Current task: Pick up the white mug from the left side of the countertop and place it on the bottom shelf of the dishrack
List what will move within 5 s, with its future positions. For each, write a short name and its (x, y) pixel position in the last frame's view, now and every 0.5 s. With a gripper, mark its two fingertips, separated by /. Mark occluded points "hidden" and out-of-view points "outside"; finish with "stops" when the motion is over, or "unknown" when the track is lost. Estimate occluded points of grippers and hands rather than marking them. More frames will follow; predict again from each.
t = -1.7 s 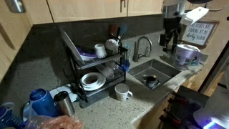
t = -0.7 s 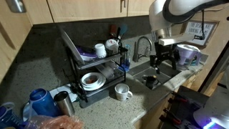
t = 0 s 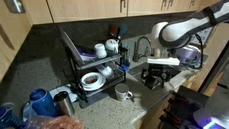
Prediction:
white mug: (123, 92) (123, 92) (123, 92) (123, 92) (123, 92) (123, 92) (123, 92) (123, 92) (123, 89) (123, 86) (125, 80)
gripper: (161, 87)/(145, 85) (156, 95)/(141, 92) (156, 95)/(141, 92) (149, 90)/(136, 87) (142, 87)/(130, 86) (138, 87)/(127, 86) (134, 88)/(124, 86) (130, 89)/(126, 88) (127, 90)/(126, 90) (130, 84)/(129, 84) (134, 78)/(133, 78)

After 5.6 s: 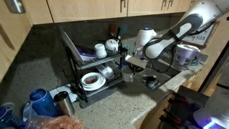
white mug: (127, 74) (126, 72) (123, 71) (122, 70) (120, 70) (118, 70) stops
gripper: (134, 75)/(133, 74) (132, 74)/(131, 73) (128, 73)/(128, 72) (126, 73)/(126, 72) (124, 72)/(124, 71) (123, 73)/(123, 72) (122, 72)/(121, 71) stops

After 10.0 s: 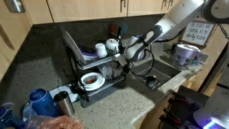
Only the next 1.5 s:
gripper: (123, 74)/(118, 68) (123, 74)/(118, 67) (124, 69)/(119, 60) (131, 74)/(126, 65)

